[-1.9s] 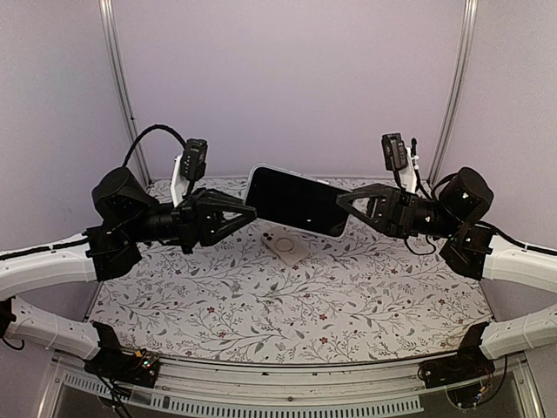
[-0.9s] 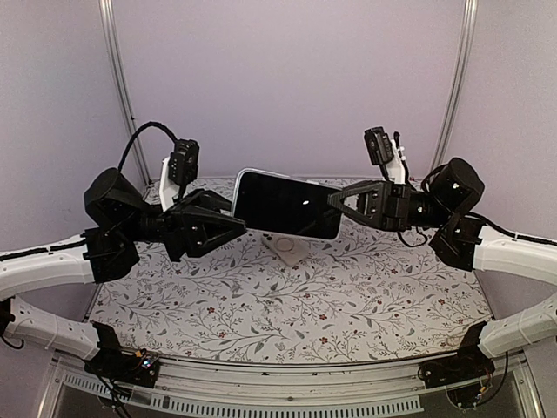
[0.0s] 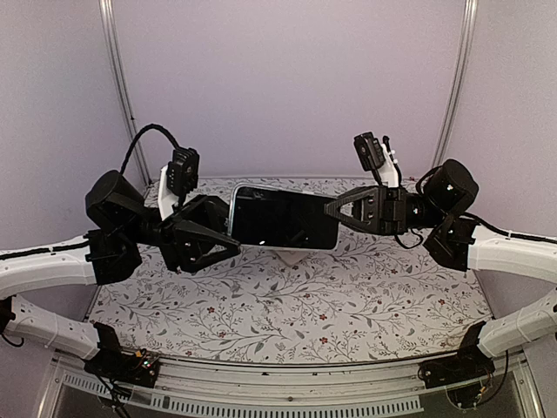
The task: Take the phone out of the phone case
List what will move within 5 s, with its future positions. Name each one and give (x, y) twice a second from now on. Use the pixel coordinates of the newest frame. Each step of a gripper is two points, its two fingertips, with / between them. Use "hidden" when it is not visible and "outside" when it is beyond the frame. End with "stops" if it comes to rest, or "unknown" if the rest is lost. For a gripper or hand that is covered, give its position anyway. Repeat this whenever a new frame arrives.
teal phone with black screen: (284, 217) (286, 212) (290, 207) (295, 203) (301, 199) (300, 200) (299, 201) (299, 202) (298, 203) (297, 209) (296, 210)
clear phone case with white ring: (284, 217) (285, 212) (290, 208) (295, 204) (301, 199) (300, 200) (299, 201) (299, 202) (298, 203) (297, 209) (296, 210)
robot's left gripper: (255, 230)/(238, 249) (254, 225)/(239, 244) (238, 220)/(226, 243) (239, 204)/(232, 221) (242, 203)/(240, 211) (255, 211)/(252, 218) (253, 213)/(251, 217) (247, 219)/(244, 223) (247, 207)/(235, 228) (251, 207)/(236, 228) (252, 215)/(244, 226)
robot's right gripper: (323, 209)/(321, 209) (323, 205)/(320, 205) (328, 201)/(326, 201) (329, 198)/(328, 199) (340, 191)/(338, 191) (338, 193)/(337, 193) (339, 193)/(337, 193) (338, 193)/(336, 194) stops

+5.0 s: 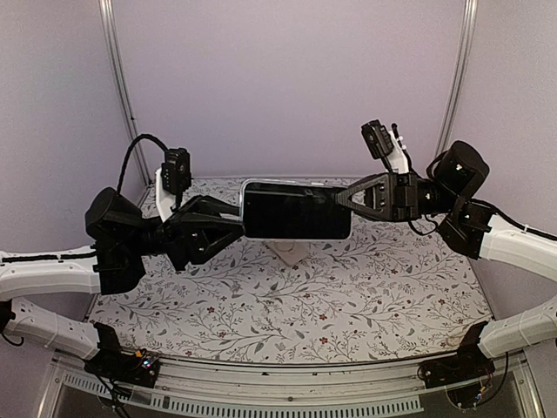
teal phone with black screen: (296, 210) (298, 207) (298, 210) (297, 206) (293, 197) (293, 188) (297, 182) (295, 189) (288, 204) (288, 214) (292, 220)
clear phone case with white ring: (296, 210) (298, 207) (297, 210) (295, 206) (292, 197) (292, 188) (296, 182) (294, 190) (287, 205) (288, 215) (292, 220)
robot's left gripper: (252, 216)/(244, 226) (251, 220)/(244, 226) (247, 223)/(240, 230) (262, 211)/(238, 239) (254, 212)/(247, 221) (254, 206)/(247, 216) (257, 202)/(249, 212) (256, 217)/(246, 228) (265, 228)/(244, 254) (229, 239)/(215, 262) (234, 232)/(229, 247)
robot's right gripper: (337, 197)/(335, 197) (340, 195)/(337, 195) (339, 197)/(336, 197) (332, 194)/(330, 194) (333, 186)/(331, 186) (334, 181)/(332, 182) (338, 180)/(335, 180) (334, 187)/(331, 189) (325, 199)/(323, 200) (332, 196)/(330, 196) (332, 203)/(330, 203)

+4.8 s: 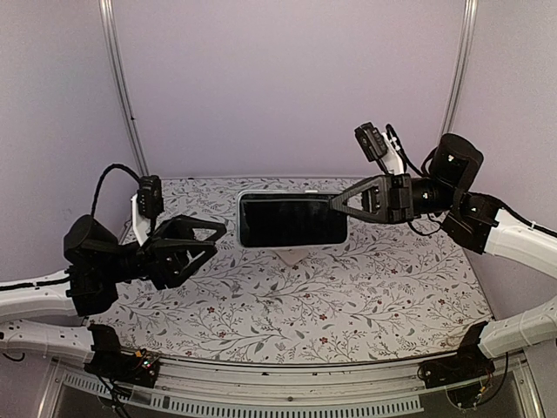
teal phone with black screen: (292, 219) (292, 220) (293, 221) (294, 218) (293, 212) (289, 212) (289, 214) (281, 217) (285, 205) (288, 209) (292, 217)
clear phone case with white ring: (292, 219) (292, 220) (292, 221) (293, 218) (292, 212) (288, 212) (289, 214) (281, 217) (285, 206) (288, 211) (292, 220)
robot's left gripper: (224, 228)/(215, 246) (242, 232)/(236, 248) (244, 233)/(235, 250) (249, 233)/(243, 246) (246, 228)/(241, 238) (242, 228)/(236, 238) (247, 228)/(243, 236) (239, 229)/(236, 239) (206, 230)/(205, 239) (222, 211)/(225, 205) (232, 211)/(237, 199)
robot's right gripper: (332, 202)/(330, 203) (332, 204)/(330, 204) (331, 205)/(330, 204) (332, 204)/(331, 204) (334, 201)/(332, 201) (332, 200)/(329, 200) (336, 202)/(332, 202) (315, 207)/(314, 207) (322, 192)/(321, 192) (317, 205)/(318, 206) (323, 210)/(323, 211)

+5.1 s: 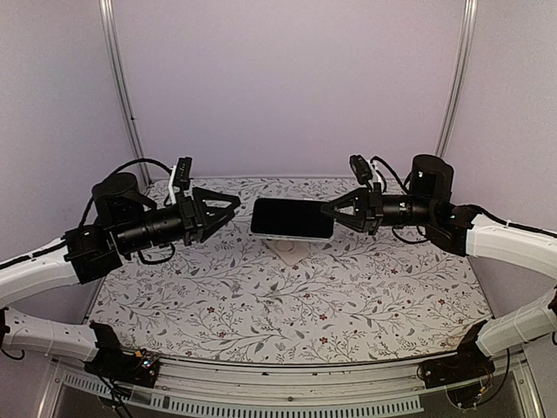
teal phone with black screen: (292, 218) (291, 224) (292, 225) (292, 225) (292, 223) (292, 223) (292, 225) (293, 226) (294, 226) (293, 213) (277, 195)
clear phone case with white ring: (292, 220) (291, 226) (292, 226) (292, 226) (292, 225) (292, 225) (292, 227) (293, 228) (294, 227) (293, 216) (277, 197)
robot's left gripper: (233, 212)/(239, 201) (247, 219)/(251, 209) (249, 221)/(253, 213) (249, 222)/(252, 213) (250, 221)/(251, 213) (256, 223)/(256, 217) (258, 225)/(258, 222) (264, 231)/(264, 229) (267, 229)/(267, 228) (269, 218)/(269, 217) (255, 204)/(256, 203)
robot's right gripper: (323, 210)/(323, 211) (322, 213)/(321, 215) (322, 215)/(322, 216) (323, 214)/(322, 216) (323, 212)/(323, 213) (324, 211)/(324, 212) (323, 213)/(323, 214) (322, 215)/(321, 216) (323, 213)/(322, 215) (326, 192)/(317, 200) (334, 164)/(333, 175)

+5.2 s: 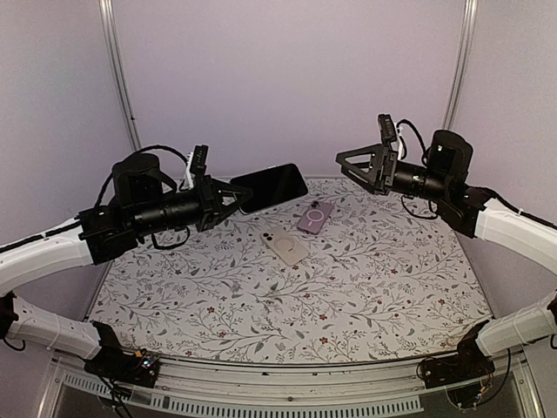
teal phone with black screen: (269, 188) (271, 166) (282, 158) (287, 155) stops
clear phone case with white ring: (270, 190) (272, 169) (283, 162) (289, 158) (289, 158) (289, 157) (287, 155) (288, 158) (289, 162) (292, 161) (298, 160)
robot's left gripper: (249, 194)/(250, 193) (256, 174)/(256, 171) (273, 165)/(273, 162) (275, 161)/(275, 158) (276, 160)/(275, 157) (276, 160)/(276, 157) (276, 159)/(275, 156) (274, 164)/(273, 161) stops
robot's right gripper: (338, 158)/(343, 169) (331, 191)/(339, 206) (299, 189)/(306, 204) (285, 184)/(290, 195) (281, 174)/(285, 183) (278, 175)/(281, 182) (277, 172)/(278, 176) (276, 182)/(277, 183) (279, 186)/(281, 186) (280, 188)/(282, 188) (288, 193)/(290, 192)

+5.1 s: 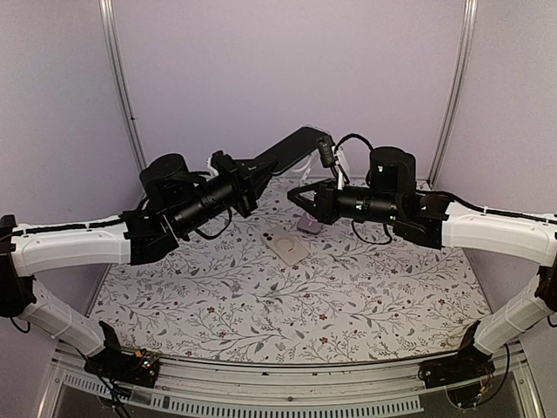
teal phone with black screen: (288, 152) (289, 151) (285, 154) (260, 188) (209, 208) (166, 226) (160, 235) (177, 237) (200, 238) (230, 239) (282, 280)
clear phone case with white ring: (299, 159) (303, 159) (312, 153) (344, 137) (357, 176) (356, 232) (359, 257) (359, 275) stops
robot's left gripper: (275, 164)/(275, 161) (275, 163)/(274, 160) (270, 165)/(269, 162) (250, 203)/(250, 200) (201, 213)/(202, 211) (160, 229)/(162, 227) (159, 236)/(161, 235) (180, 238)/(181, 237) (197, 232)/(198, 232) (224, 239)/(226, 241) (272, 283)/(272, 286)
robot's right gripper: (289, 194)/(291, 193) (292, 196)/(294, 195) (304, 189)/(306, 188) (341, 157)/(343, 157) (353, 200)/(355, 201) (360, 262)/(361, 263) (365, 277)/(366, 278) (363, 288)/(370, 293) (365, 276)/(383, 287) (368, 255)/(390, 265) (379, 233)/(404, 244)

